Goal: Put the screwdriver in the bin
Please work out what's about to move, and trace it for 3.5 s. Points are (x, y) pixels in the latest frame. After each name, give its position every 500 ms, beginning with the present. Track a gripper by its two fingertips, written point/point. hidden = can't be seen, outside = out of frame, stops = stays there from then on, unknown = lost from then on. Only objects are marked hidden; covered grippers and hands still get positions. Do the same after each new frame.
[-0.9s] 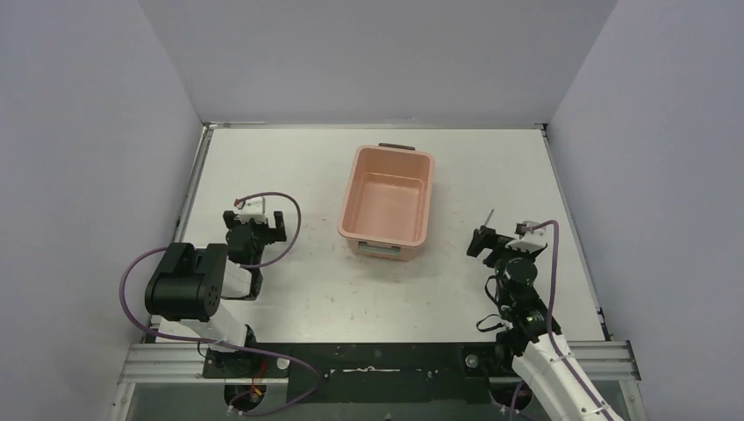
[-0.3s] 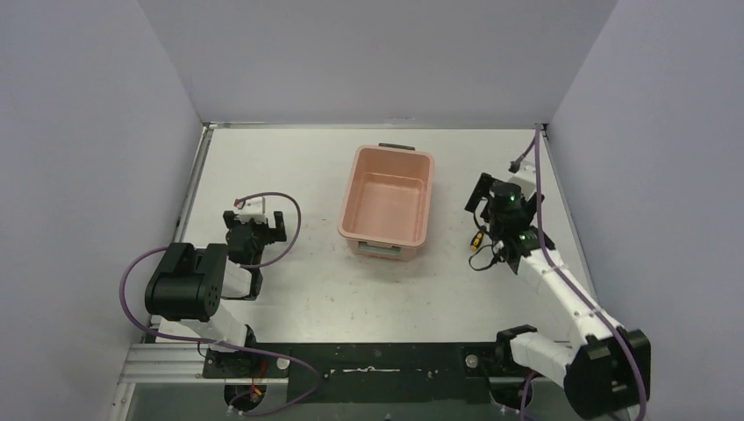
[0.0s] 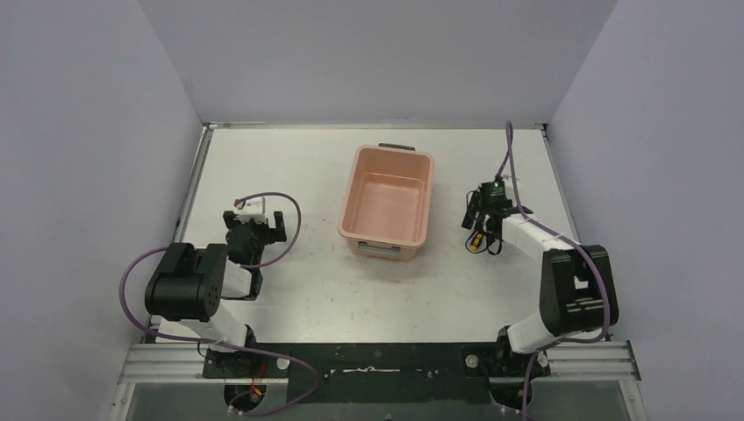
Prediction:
yellow and black screwdriver: (482, 229) (482, 229) (485, 161) (394, 177) (381, 219) stops
right gripper: (466, 226)/(506, 231) (475, 234)/(485, 237) (477, 175)/(485, 178) (390, 191)/(401, 191) (378, 225)/(390, 225) (371, 225)/(408, 223) (384, 199)/(436, 197) (440, 221)/(498, 223)

